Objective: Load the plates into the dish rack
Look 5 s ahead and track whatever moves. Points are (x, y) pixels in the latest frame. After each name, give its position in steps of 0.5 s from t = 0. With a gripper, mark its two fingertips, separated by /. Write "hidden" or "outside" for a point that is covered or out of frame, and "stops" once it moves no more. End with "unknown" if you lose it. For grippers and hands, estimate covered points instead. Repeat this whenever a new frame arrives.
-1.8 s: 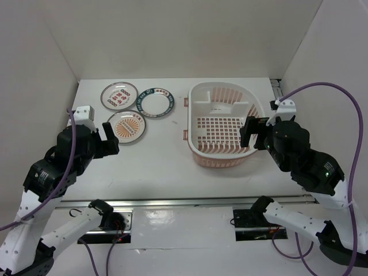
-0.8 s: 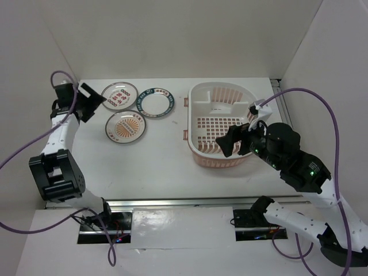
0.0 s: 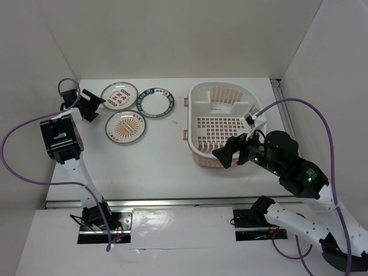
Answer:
white plate with red characters: (119, 96) (120, 95) (122, 93) (122, 87) (135, 91) (154, 101) (173, 111) (194, 112) (206, 120) (216, 129) (212, 134)
robot's left gripper: (97, 114)/(104, 101) (106, 105)/(110, 96) (109, 102)/(109, 101) (100, 95)/(101, 94) (121, 104)/(121, 103) (147, 122)/(148, 122) (147, 122)/(150, 122) (134, 124)/(147, 124) (129, 137)/(144, 137) (127, 141)/(143, 140) (127, 142)/(143, 140)
robot's right gripper: (212, 150)/(230, 141) (209, 153)/(226, 144) (207, 154)/(224, 145) (201, 150)/(218, 143) (184, 130)/(200, 119) (184, 114)/(198, 105) (188, 110)/(188, 110) (228, 92)/(228, 92) (244, 105)/(244, 105) (230, 120)/(230, 120) (226, 126)/(226, 126)

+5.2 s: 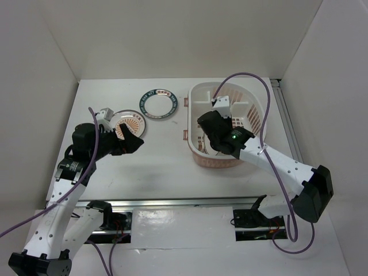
plate with orange sunburst: (125, 126) (125, 126) (125, 126) (125, 126) (125, 126) (125, 126) (125, 126) (126, 126) (120, 129) (122, 119) (142, 120)
robot's left gripper: (127, 142)/(143, 140) (126, 142)/(142, 141) (125, 142)/(142, 140) (125, 142)/(141, 140) (119, 144)/(135, 137) (118, 166)/(126, 151) (116, 151)/(120, 136) (116, 143)/(117, 140) (111, 142)/(111, 142) (106, 130)/(106, 130) (121, 128)/(121, 128)
robot's right gripper: (226, 126)/(226, 126) (224, 126)/(224, 126) (215, 129)/(222, 128) (206, 131)/(227, 130) (198, 118)/(223, 116) (192, 133)/(216, 125) (189, 134)/(213, 126) (188, 133)/(212, 125) (187, 134)/(211, 126) (176, 138)/(198, 127) (169, 122)/(188, 110)

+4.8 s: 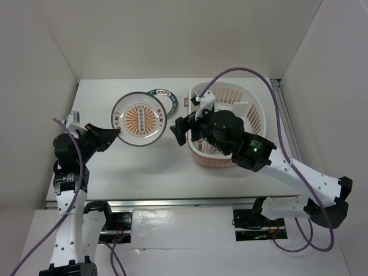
plate with orange sunburst: (139, 119) (148, 123) (162, 124) (200, 113) (234, 111) (227, 131) (224, 133) (221, 135) (218, 135) stops
robot's left gripper: (118, 129)/(118, 129) (130, 134)/(130, 134) (130, 130)/(130, 130) (121, 135)/(131, 130) (122, 145)/(133, 139) stops
robot's right gripper: (171, 127)/(191, 113) (173, 114)/(184, 107) (171, 112)/(171, 112) (225, 91)/(225, 91) (243, 110)/(244, 110) (238, 121)/(239, 121) (233, 124)/(234, 124) (231, 127)/(232, 127) (228, 129)/(232, 129) (216, 131)/(234, 129) (211, 123)/(235, 122)

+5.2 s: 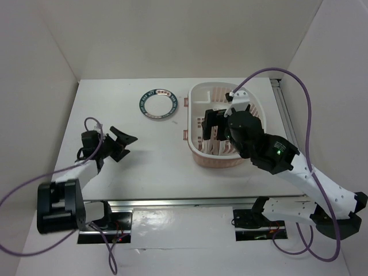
white plate with green rim: (158, 104) (158, 104) (160, 102) (153, 107) (154, 118) (161, 127) (170, 134) (193, 131) (217, 128) (236, 127) (233, 131)
robot's left gripper: (129, 150)/(136, 138) (138, 127)/(144, 115) (148, 113)/(149, 111) (143, 113)/(143, 113) (127, 125)/(127, 125) (135, 136)/(135, 136) (140, 133)/(146, 134) (125, 142)/(141, 139) (122, 149)/(139, 147) stops
robot's right gripper: (202, 123)/(225, 119) (187, 131)/(208, 122) (183, 130)/(203, 120) (183, 131)/(203, 121) (180, 121)/(199, 109) (175, 120)/(191, 108) (182, 118)/(182, 118) (239, 85)/(239, 85) (257, 109)/(257, 109) (251, 118)/(251, 118) (246, 122)/(246, 122)

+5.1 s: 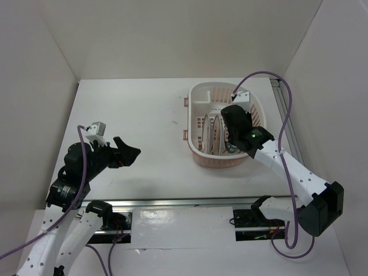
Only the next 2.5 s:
robot's right gripper: (245, 122)/(245, 122) (245, 124)/(245, 124) (243, 127)/(244, 127) (239, 127)/(244, 127) (231, 128)/(246, 127) (226, 119)/(250, 118)

